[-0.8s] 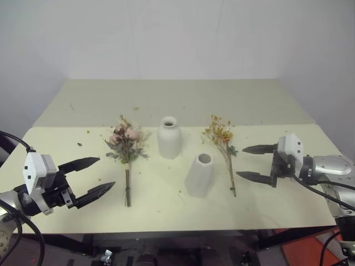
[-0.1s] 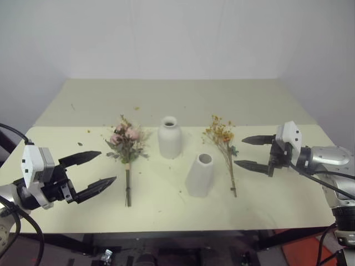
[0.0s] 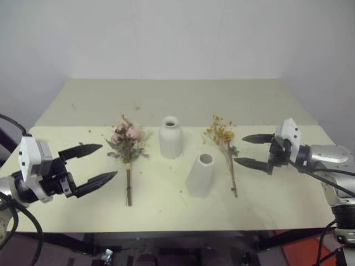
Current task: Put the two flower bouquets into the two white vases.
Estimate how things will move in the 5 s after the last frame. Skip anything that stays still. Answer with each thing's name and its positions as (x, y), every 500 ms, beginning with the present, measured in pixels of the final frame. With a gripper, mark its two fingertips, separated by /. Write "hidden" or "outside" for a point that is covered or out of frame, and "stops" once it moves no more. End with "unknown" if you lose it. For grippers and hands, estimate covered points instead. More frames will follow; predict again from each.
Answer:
yellow flower bouquet: (224, 147) (224, 147) (221, 146) (219, 137) (221, 86) (209, 33) (170, 37) (154, 49) (158, 59) (154, 88) (154, 95)
left gripper: (103, 146)/(118, 172) (116, 129)/(126, 158) (125, 124)/(132, 154) (127, 126)/(133, 155) (120, 121)/(130, 146) (112, 115)/(127, 135) (109, 117)/(125, 137) (107, 118)/(123, 139) (108, 119)/(124, 140) (108, 119)/(124, 141) (112, 136)/(124, 153)
right gripper: (242, 139)/(234, 159) (232, 147)/(228, 159) (224, 154)/(221, 161) (225, 149)/(223, 153) (222, 107)/(219, 109) (200, 62)/(196, 64) (165, 65)/(161, 67) (157, 82)/(153, 84) (165, 88)/(154, 95) (169, 103)/(156, 117) (181, 111)/(171, 129)

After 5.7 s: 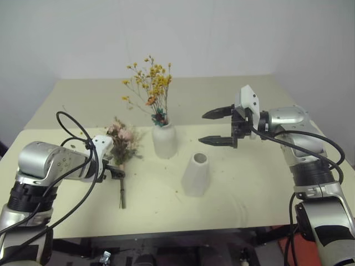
pink rose bouquet: (121, 154) (109, 143) (87, 99) (115, 54) (170, 47) (209, 55) (220, 64) (223, 75) (219, 93) (219, 114) (219, 114)
left gripper: (120, 165)/(125, 175) (108, 163)/(111, 168) (89, 132)/(91, 134) (122, 104)/(126, 108) (176, 94)/(179, 97) (210, 103)/(213, 106) (215, 115)/(217, 118) (214, 129)/(216, 132) (204, 136)/(211, 147) (137, 144)/(146, 162) (96, 139)/(112, 156)
right gripper: (202, 117)/(198, 140) (210, 124)/(210, 149) (217, 126)/(216, 150) (234, 128)/(231, 149) (237, 131)/(233, 152) (237, 134)/(233, 154) (239, 135)/(235, 155) (240, 137)/(235, 157) (240, 136)/(234, 156) (239, 136)/(234, 156) (243, 139)/(239, 158)

